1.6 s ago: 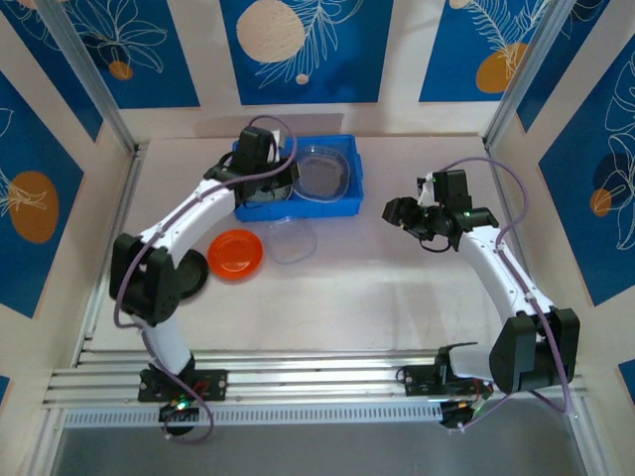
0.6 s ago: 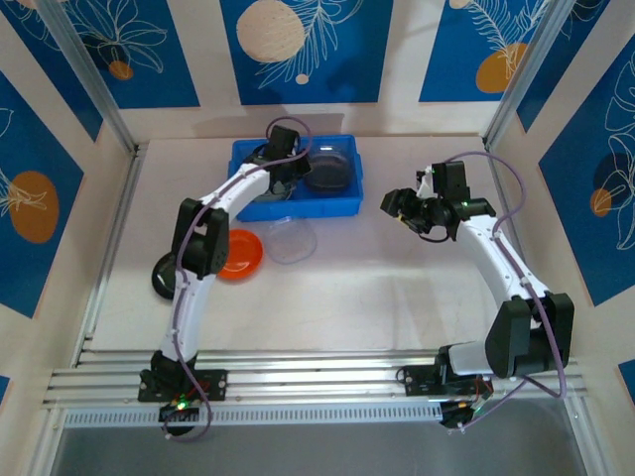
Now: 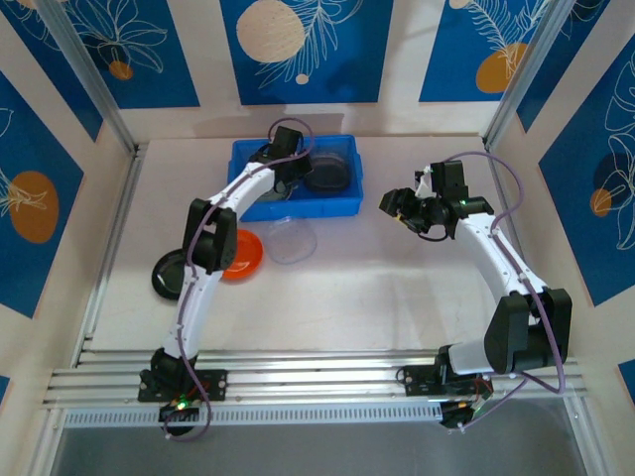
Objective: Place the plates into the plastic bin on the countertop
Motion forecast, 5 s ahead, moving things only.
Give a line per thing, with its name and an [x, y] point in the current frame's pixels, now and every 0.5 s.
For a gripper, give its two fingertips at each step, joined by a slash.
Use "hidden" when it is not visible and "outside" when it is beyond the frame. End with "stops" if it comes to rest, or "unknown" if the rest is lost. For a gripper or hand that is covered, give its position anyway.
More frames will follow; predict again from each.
robot's left gripper: [305, 170]/[306, 170] [299, 176]/[311, 170] [295, 171]/[311, 164] [294, 157]/[317, 150] [291, 192]/[320, 194] [276, 247]/[304, 250] [258, 278]/[284, 277] [259, 287]/[285, 284] [257, 291]/[282, 286] stops
robot's right gripper: [383, 207]/[396, 216] [379, 205]/[393, 214] [378, 205]/[392, 214] [368, 206]/[382, 214] [355, 217]/[369, 222] [348, 232]/[362, 235] [342, 243]/[355, 245] [324, 241]/[336, 243] [312, 242]/[322, 243] [312, 244]/[319, 245] [314, 245]/[314, 245]

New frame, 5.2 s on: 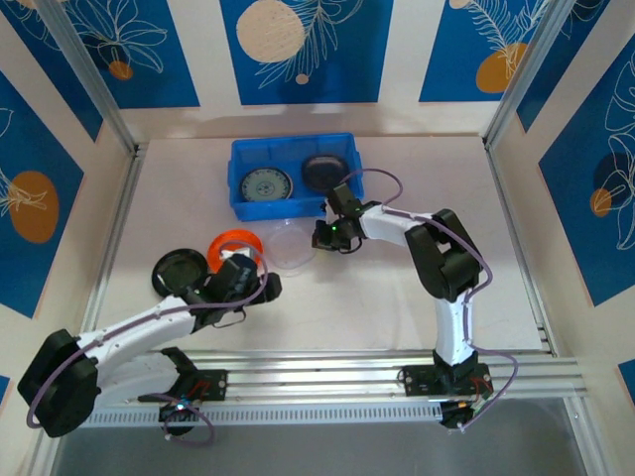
clear plastic plate: [291, 248] [307, 244] [313, 247] [307, 248] [303, 245] [302, 218] [317, 167] [323, 156] [327, 156] [329, 158] [325, 168]
robot's left gripper: [250, 287]/[274, 282] [250, 265]/[273, 261] [267, 261]/[282, 256] [270, 257]/[284, 252] [278, 254]/[279, 253] [274, 229]/[274, 228] [286, 168]/[287, 168] [307, 144]/[308, 144] [311, 152]/[312, 152] [305, 161]/[306, 161] [304, 171]/[304, 171]
robot's right gripper: [316, 246]/[317, 246] [335, 246]/[335, 246] [339, 251]/[340, 251] [336, 255]/[337, 255] [330, 251]/[330, 251] [333, 240]/[351, 246] [348, 238]/[366, 244] [355, 229]/[373, 236] [363, 221]/[381, 229] stops

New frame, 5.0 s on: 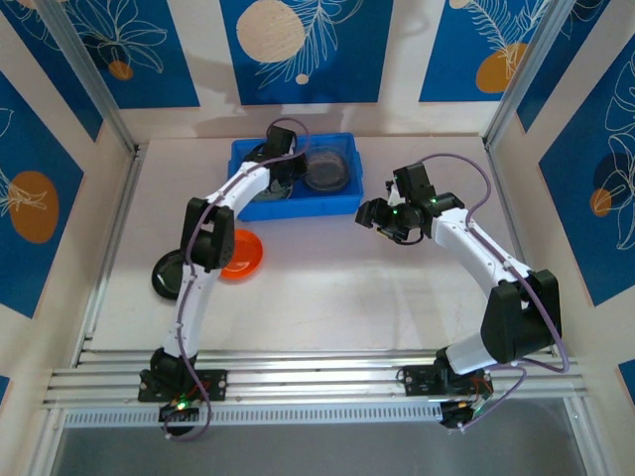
orange plate: [235, 254] [235, 254] [235, 254] [235, 254] [235, 254] [235, 254] [235, 254] [235, 254] [235, 254] [247, 250] [262, 246]
robot's left gripper: [304, 171]/[304, 171] [300, 171]/[310, 167] [296, 166]/[310, 162] [285, 150]/[313, 150] [248, 219]/[277, 221] [231, 268]/[257, 262] [231, 270]/[255, 263] [230, 272]/[254, 264] [229, 273]/[253, 265] [227, 275]/[251, 267] [228, 267]/[254, 261]
robot's right gripper: [361, 221]/[378, 229] [359, 216]/[376, 224] [359, 214]/[375, 221] [339, 216]/[356, 220] [322, 240]/[339, 242] [308, 241]/[321, 244] [279, 247]/[287, 250] [264, 248]/[271, 251] [257, 252]/[264, 254] [257, 255]/[259, 255] [272, 254]/[273, 255]

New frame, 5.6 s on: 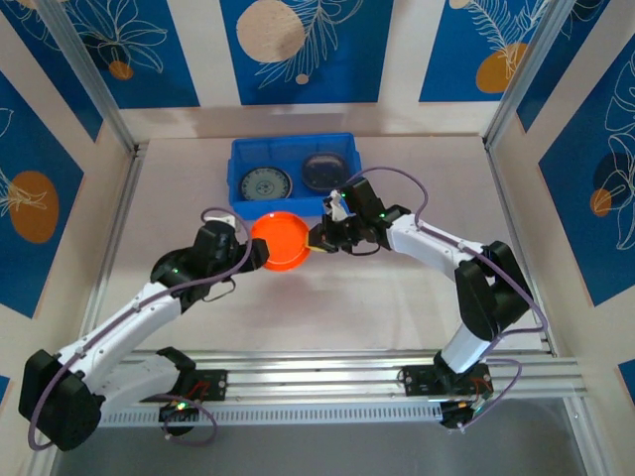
orange plate: [280, 241] [280, 230] [277, 209] [264, 160] [264, 161] [265, 173] [266, 182] stops
robot's left gripper: [242, 251]/[262, 247] [258, 235]/[259, 235] [255, 222]/[266, 214] [228, 208]/[253, 192] [212, 214]/[236, 196] [212, 217]/[236, 199] [212, 219]/[237, 201] [212, 222]/[236, 205] [210, 220]/[234, 202] [201, 224]/[227, 207] [185, 267]/[213, 248]
robot's right gripper: [307, 245]/[308, 245] [308, 243]/[308, 243] [304, 215]/[304, 215] [288, 164]/[289, 164] [289, 168]/[289, 168] [290, 181]/[290, 181] [282, 183]/[287, 186] [283, 182]/[293, 186] [287, 165]/[299, 168] [254, 194]/[267, 193] [241, 230]/[251, 228]

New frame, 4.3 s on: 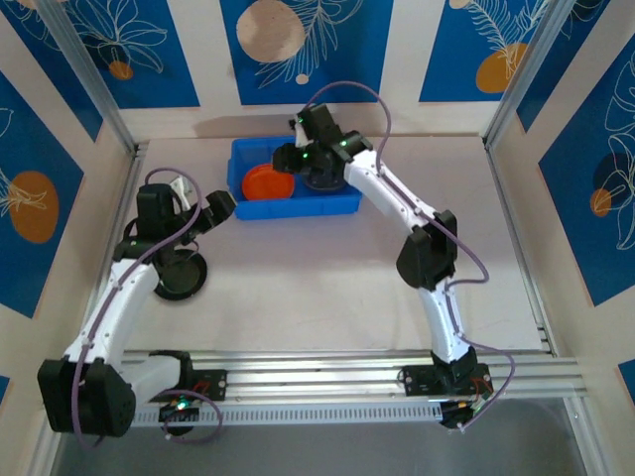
round black plate: [180, 275] [180, 275] [180, 275] [180, 275] [180, 275] [180, 275] [180, 275] [179, 276] [200, 280] [246, 276] [288, 251]
robot's left gripper: [205, 218]/[230, 202] [187, 249]/[215, 231] [186, 276]/[214, 257] [191, 283]/[216, 263] [190, 283]/[215, 264] [189, 284]/[213, 265] [189, 289]/[214, 270] [190, 290]/[214, 271] [194, 281]/[220, 262] [211, 250]/[237, 236] [243, 243]/[267, 235]
robot's right gripper: [277, 165]/[290, 166] [249, 222]/[260, 220] [233, 258]/[241, 256] [218, 264]/[226, 263] [211, 268]/[219, 268] [207, 267]/[214, 269] [203, 267]/[209, 269] [204, 271]/[205, 271] [225, 271]/[225, 271] [276, 270]/[277, 270] [322, 248]/[323, 248]

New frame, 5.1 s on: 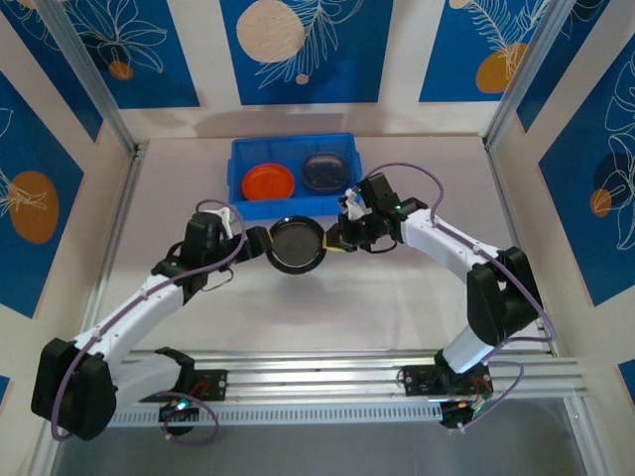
round black plate: [296, 245] [295, 242] [291, 225] [274, 172] [269, 168] [267, 166] [270, 175] [273, 182] [272, 182] [269, 183] [267, 184]
robot's left gripper: [246, 244]/[268, 236] [269, 237]/[269, 237] [266, 238]/[274, 233] [233, 244]/[262, 236] [226, 245]/[257, 239] stops
robot's right gripper: [325, 246]/[325, 246] [323, 242]/[323, 242] [316, 233]/[316, 234] [293, 168]/[294, 168] [282, 157]/[283, 158] [283, 171]/[284, 172] [280, 172]/[287, 177] [283, 180]/[295, 185] [287, 185]/[299, 188] [283, 187]/[293, 189] [288, 177]/[298, 179]

